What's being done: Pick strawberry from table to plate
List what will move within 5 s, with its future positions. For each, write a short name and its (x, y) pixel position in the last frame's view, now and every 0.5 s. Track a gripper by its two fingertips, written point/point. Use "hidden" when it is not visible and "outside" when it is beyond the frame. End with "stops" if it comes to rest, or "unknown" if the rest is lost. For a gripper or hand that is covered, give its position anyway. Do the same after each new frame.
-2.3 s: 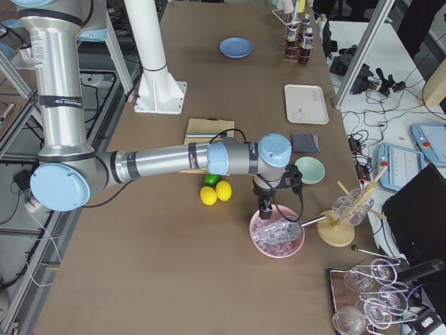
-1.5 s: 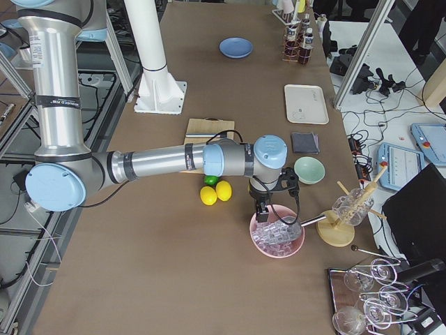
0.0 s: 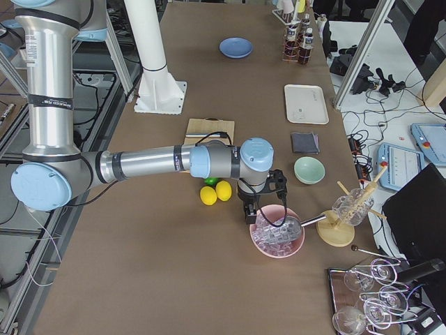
blue plate: (236, 47) (236, 47) (236, 47) (236, 47) (235, 48) (235, 49) (235, 50) (235, 61) (236, 74) (233, 86) (230, 92)
robot's left gripper: outside/(244, 3) (247, 9)/(246, 14) (247, 25)/(245, 30) (248, 35)/(246, 39) (244, 40)/(242, 43) (241, 41)/(240, 43) (239, 42)/(239, 42) (241, 47)/(241, 47) (241, 62)/(242, 62) (233, 77)/(233, 77) (229, 83)/(229, 83)
robot's right gripper: (244, 196)/(248, 220) (242, 195)/(246, 219) (241, 196)/(244, 220) (241, 195)/(245, 219) (242, 194)/(246, 218) (241, 192)/(245, 215) (244, 188)/(247, 211) (253, 172)/(256, 193) (260, 154)/(262, 173) (267, 146)/(269, 163) (270, 143)/(272, 158)

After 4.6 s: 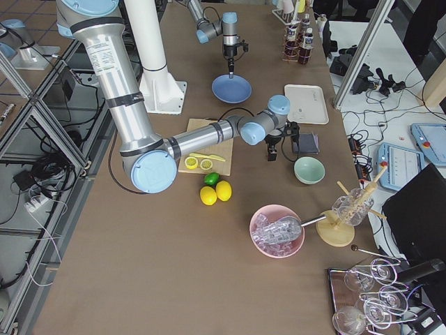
red strawberry: hidden (270, 157) (270, 157) (270, 155) hidden hidden hidden hidden hidden (227, 98) (227, 98)
robot's left gripper: (232, 78)/(232, 78) (229, 84)/(229, 84) (229, 84)/(229, 85) (229, 84)/(229, 84) (229, 81)/(230, 84) (240, 67)/(241, 70) (251, 46)/(250, 50) (253, 39)/(252, 43) (253, 39)/(252, 43) (253, 38)/(252, 42) (254, 32)/(253, 36)
robot's right gripper: (267, 144)/(269, 160) (271, 144)/(273, 159) (271, 148)/(273, 161) (270, 151)/(271, 160) (271, 150)/(272, 155) (264, 121)/(264, 126) (240, 98)/(240, 102) (231, 97)/(230, 101) (228, 97)/(227, 101) (232, 90)/(230, 100) (252, 101)/(252, 115)

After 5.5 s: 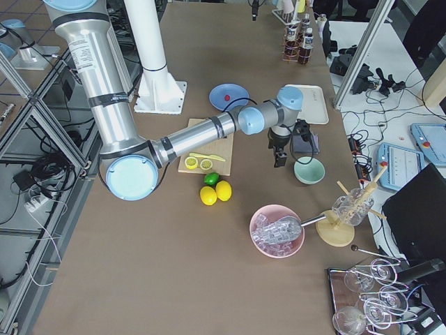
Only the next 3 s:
robot's left gripper: (256, 16)/(254, 21) outside/(252, 3) outside outside stops
robot's right gripper: (270, 149)/(276, 167) (277, 204)/(285, 227) (270, 230)/(276, 257) (271, 229)/(278, 256) (271, 227)/(277, 254) (271, 226)/(278, 253) (272, 223)/(279, 249)

